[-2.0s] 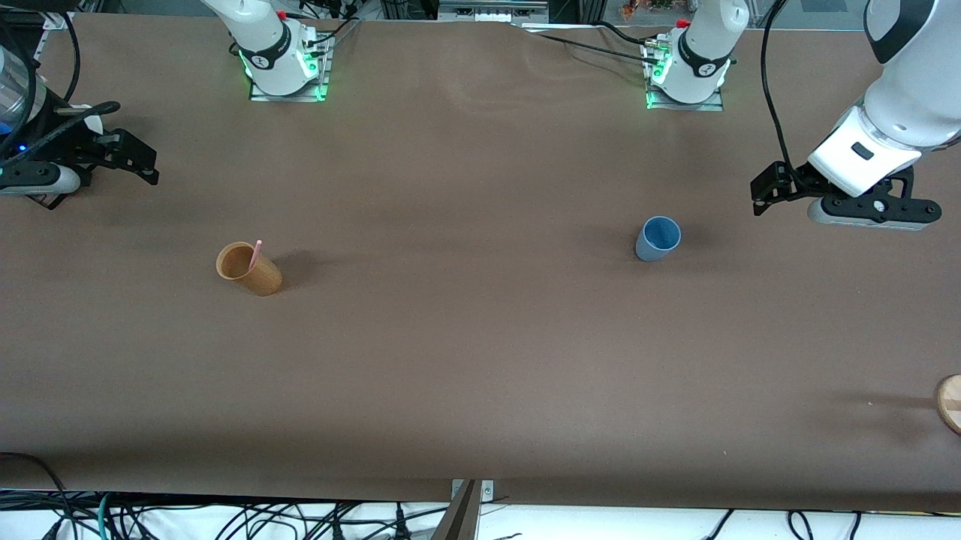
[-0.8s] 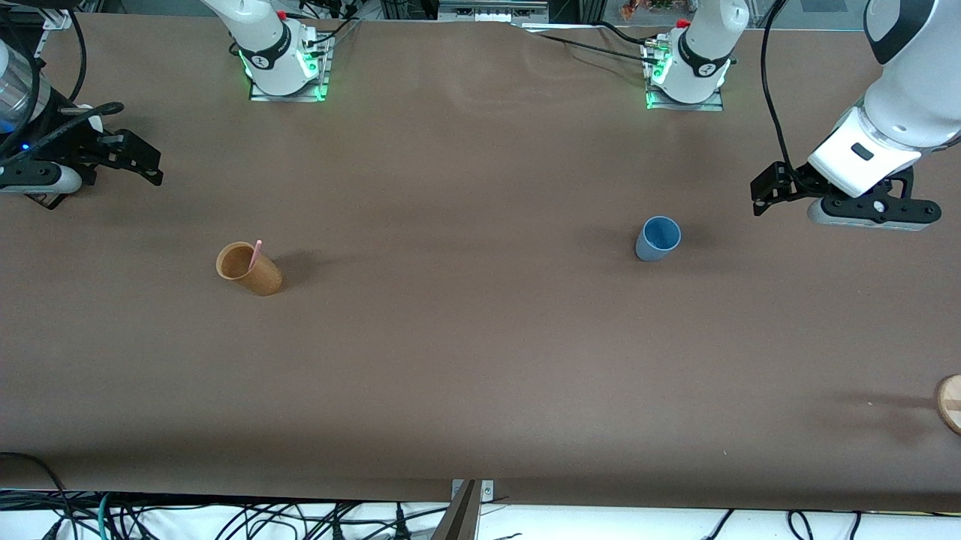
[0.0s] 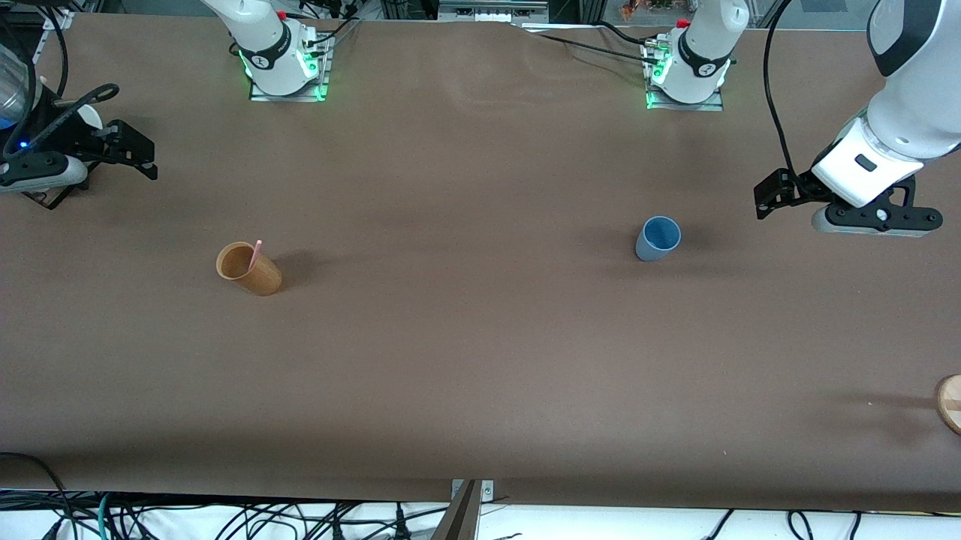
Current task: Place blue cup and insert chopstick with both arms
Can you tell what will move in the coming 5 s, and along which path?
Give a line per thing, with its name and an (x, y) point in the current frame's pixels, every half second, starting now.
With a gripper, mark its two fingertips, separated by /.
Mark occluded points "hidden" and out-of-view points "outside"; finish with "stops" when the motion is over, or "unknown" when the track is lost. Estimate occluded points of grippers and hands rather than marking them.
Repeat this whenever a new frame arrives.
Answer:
blue cup: (658, 239) (658, 239) (658, 239) (658, 239) (658, 239) (658, 239) (658, 239) (658, 239) (658, 239) (658, 239) (644, 252)
robot's left gripper: (761, 213)/(820, 217) (757, 213)/(816, 217) (752, 215)/(810, 219) (742, 212)/(800, 219) (739, 216)/(797, 224) (733, 221)/(789, 230) (693, 244)/(741, 256) (665, 244)/(707, 259) (657, 234)/(696, 249) (662, 245)/(682, 253) (666, 259)/(668, 260)
robot's right gripper: (89, 184)/(152, 175) (98, 177)/(160, 167) (104, 178)/(165, 168) (122, 192)/(180, 183) (133, 199)/(190, 190) (135, 199)/(191, 191) (149, 213)/(203, 206) (212, 253)/(257, 249) (233, 257)/(271, 255) (243, 254)/(268, 253) (247, 254)/(262, 253)

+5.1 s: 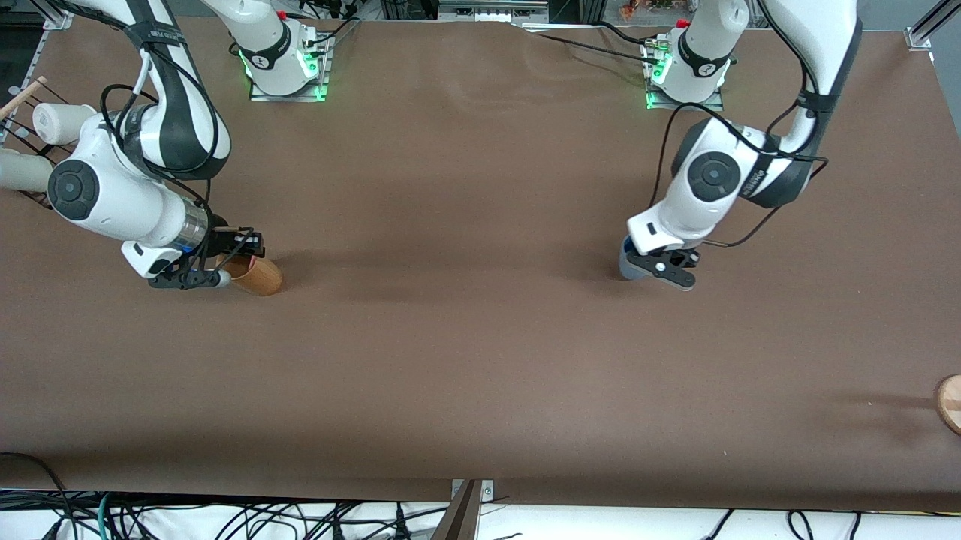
blue cup: (640, 256) (532, 242) (503, 232) stops
pink chopstick: (254, 258) (256, 256) (260, 251) (243, 246) (248, 256) (249, 253) (251, 248) (258, 249) (260, 246) (262, 231) (321, 202)
brown cup: (248, 268) (249, 270) (250, 271) (248, 272) (248, 272) (248, 272) (252, 273) (279, 282) (289, 279) stops
robot's left gripper: (652, 262)/(654, 263) (542, 240)/(545, 240) (506, 230)/(513, 231) (505, 217)/(542, 220) (578, 239)/(634, 242) (719, 240)/(782, 249) (737, 208)/(795, 219) (747, 210)/(805, 216) stops
robot's right gripper: (248, 254)/(261, 253) (251, 251)/(269, 251) (258, 248)/(266, 248) (260, 246)/(261, 246) (244, 240)/(265, 240) (221, 226)/(252, 228) (236, 227)/(260, 230) (252, 228)/(255, 229) (251, 225)/(255, 225) (250, 202)/(253, 204) (314, 170)/(317, 172)

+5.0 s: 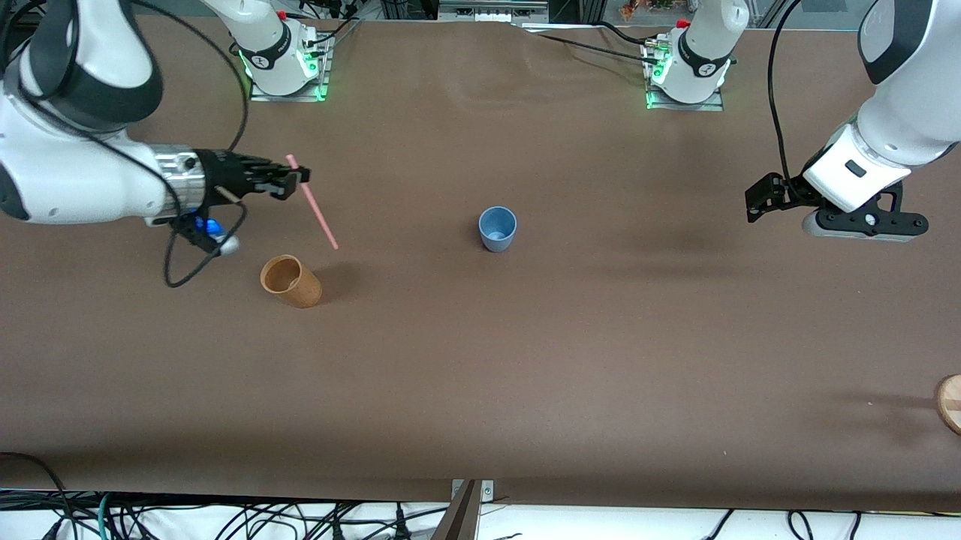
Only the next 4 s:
pink chopstick: (312, 202) (424, 195) (491, 194) (503, 199) stops
robot's right gripper: (306, 172)/(310, 174) (434, 173)/(438, 176) (496, 164)/(499, 167) (509, 173)/(512, 177) (511, 177)/(513, 180) (510, 177)/(513, 181) (493, 173)/(515, 200) (400, 206)/(436, 229) (245, 223)/(295, 225)

